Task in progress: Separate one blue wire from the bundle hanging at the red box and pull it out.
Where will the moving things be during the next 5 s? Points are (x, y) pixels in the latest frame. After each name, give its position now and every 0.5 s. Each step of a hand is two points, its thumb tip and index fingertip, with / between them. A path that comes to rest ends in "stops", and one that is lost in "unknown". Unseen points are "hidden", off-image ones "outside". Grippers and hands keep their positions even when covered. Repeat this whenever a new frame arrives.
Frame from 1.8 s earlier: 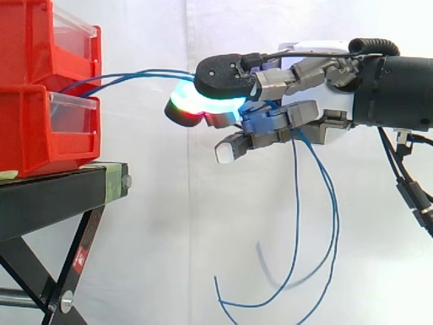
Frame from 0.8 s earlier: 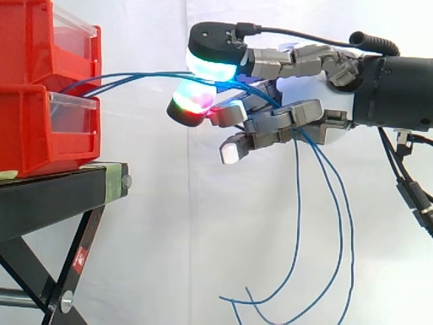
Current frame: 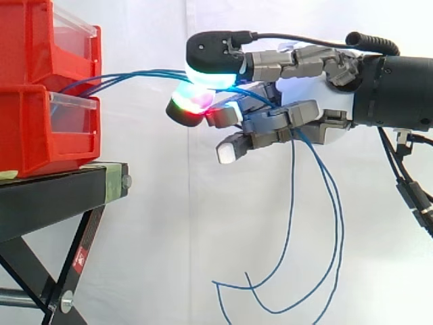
five-fingered robot hand: (198, 80)/(189, 91) (198, 82)/(189, 91) (198, 74)/(189, 91) (198, 72)/(191, 90) (197, 73)/(191, 90) (196, 74)/(191, 90) (196, 76)/(191, 91) (196, 82)/(187, 92) (198, 89)/(185, 93) (197, 77)/(185, 92) (196, 76)/(185, 91)

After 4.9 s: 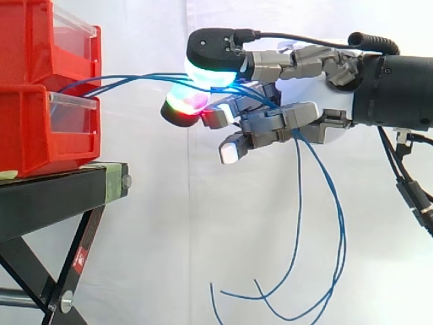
blue wire: (295, 133) (295, 133) (294, 133) (294, 133) (293, 132) (292, 131) (290, 127) stops
blue wire: (307, 142) (309, 143) (310, 144) (309, 142) (311, 143) (311, 142) (304, 136) stops
five-fingered robot hand: (196, 78)/(185, 91) (196, 68)/(187, 91) (197, 73)/(187, 91) (196, 74)/(187, 91) (196, 77)/(189, 91) (194, 77)/(187, 89) (194, 74)/(185, 84) (194, 78)/(184, 83) (196, 87)/(182, 82) (194, 76)/(181, 81) (193, 68)/(181, 81)

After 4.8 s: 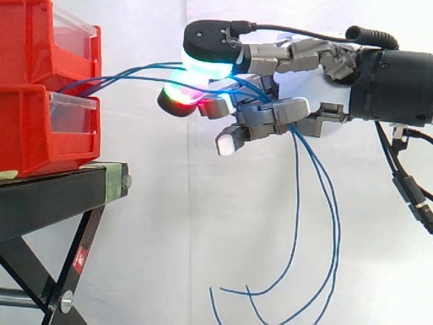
blue wire: (313, 151) (315, 150) (319, 150) (325, 149) (321, 147) (317, 147) stops
five-fingered robot hand: (194, 70)/(181, 81) (193, 66)/(182, 80) (192, 63)/(182, 80) (192, 64)/(183, 78) (192, 66)/(183, 78) (192, 69)/(183, 78) (194, 62)/(182, 77) (193, 51)/(182, 77) (192, 58)/(183, 77) (192, 64)/(183, 78) (194, 81)/(183, 78)

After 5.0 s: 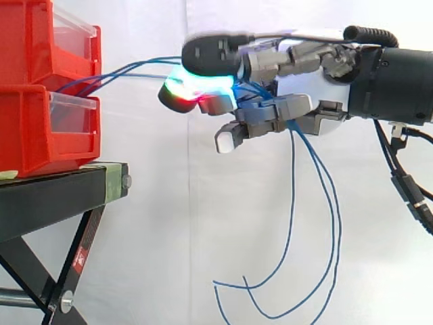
blue wire: (302, 133) (301, 136) (302, 137) (305, 136) (302, 134) (300, 140) (301, 143) (302, 141) (303, 139) (306, 140) (302, 140)
five-fingered robot hand: (194, 81)/(183, 78) (193, 64)/(182, 77) (192, 58)/(183, 77) (191, 59)/(183, 77) (192, 75)/(182, 78) (194, 76)/(181, 77) (193, 68)/(182, 77) (192, 62)/(183, 75) (192, 56)/(185, 74) (191, 53)/(185, 70) (191, 54)/(185, 68)

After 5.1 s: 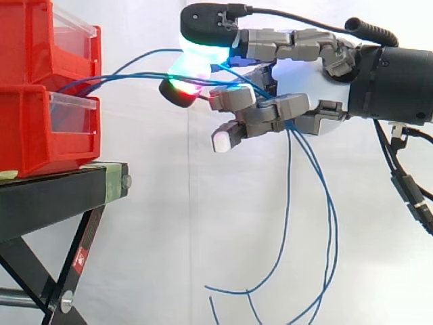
blue wire: (287, 123) (289, 125) (283, 134) (287, 114) (286, 121) (285, 127) (297, 156) (303, 169) stops
blue wire: (301, 139) (290, 148) (287, 161) (290, 133) (290, 138) (290, 144) (304, 172) (312, 185) (313, 187) (313, 187) (309, 188)
blue wire: (311, 150) (300, 165) (293, 175) (299, 147) (299, 154) (300, 160) (314, 187) (322, 199) (323, 201) (324, 201) (319, 202)
five-fingered robot hand: (191, 54)/(185, 68) (191, 58)/(185, 70) (190, 72)/(187, 83) (197, 53)/(194, 60) (198, 62)/(197, 67) (200, 70)/(199, 74) (211, 110)/(211, 115) (218, 129)/(218, 134) (219, 131)/(219, 136) stops

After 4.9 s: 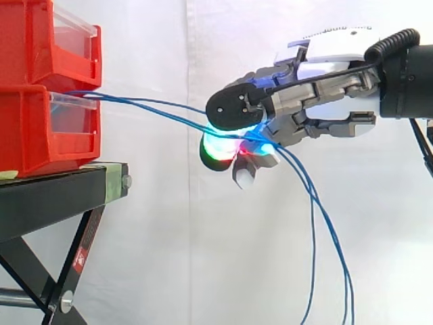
blue wire: (302, 171) (303, 175) (304, 175) (297, 156) (295, 146) (290, 132) (267, 137) (259, 145) (256, 145) (252, 147) (253, 152)
blue wire: (309, 187) (309, 191) (307, 184) (302, 172) (299, 160) (289, 152) (148, 184) (83, 207) (97, 207) stops
blue wire: (319, 201) (319, 205) (279, 198) (38, 203) (26, 197) (15, 194) (6, 195) (9, 197) (15, 197) stops
five-fingered robot hand: (219, 131)/(219, 136) (221, 137)/(221, 142) (219, 137)/(215, 140) (216, 90)/(207, 106) (223, 90)/(203, 93) (229, 97)/(199, 81) (224, 70)/(196, 77) (217, 62)/(199, 79) (215, 73)/(201, 81) (216, 77)/(202, 83) (218, 84)/(206, 90)

